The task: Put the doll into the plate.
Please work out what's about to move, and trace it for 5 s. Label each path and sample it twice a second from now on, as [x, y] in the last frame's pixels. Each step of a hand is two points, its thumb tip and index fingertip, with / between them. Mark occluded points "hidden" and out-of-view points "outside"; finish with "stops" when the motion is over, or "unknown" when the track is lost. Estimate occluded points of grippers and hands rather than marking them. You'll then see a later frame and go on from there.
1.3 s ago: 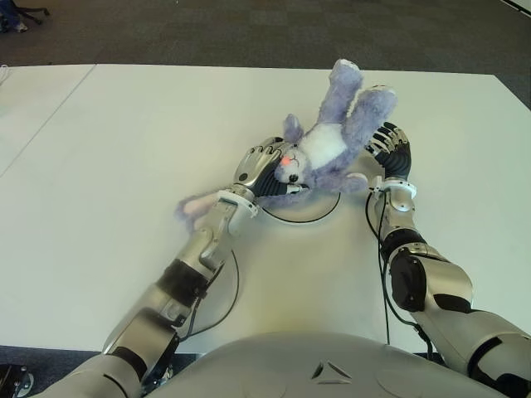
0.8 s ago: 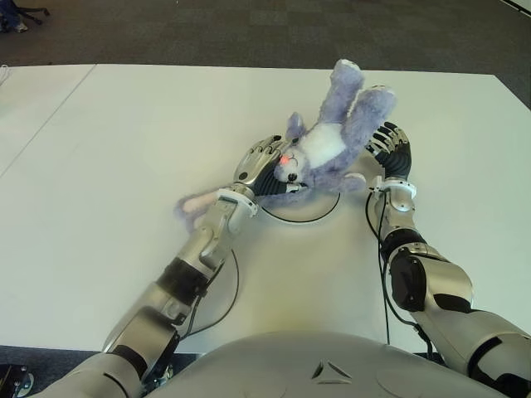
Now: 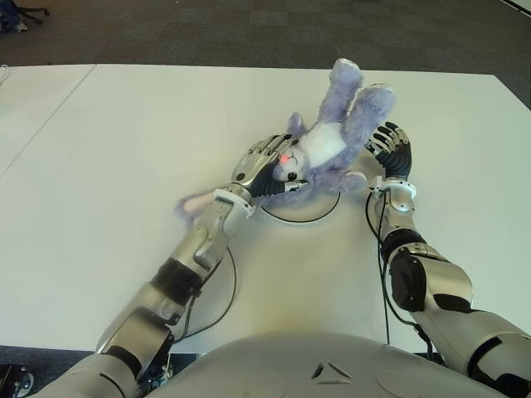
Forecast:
left robot hand: [307, 182]/[291, 136] [302, 179]/[285, 129] [285, 171]/[268, 114] [242, 151]/[226, 96] [189, 116]/[163, 65] [166, 99]/[135, 57] [186, 108]/[162, 81] [207, 117]/[190, 104] [221, 124]/[209, 119] [226, 126]/[216, 119] [228, 127]/[218, 119]

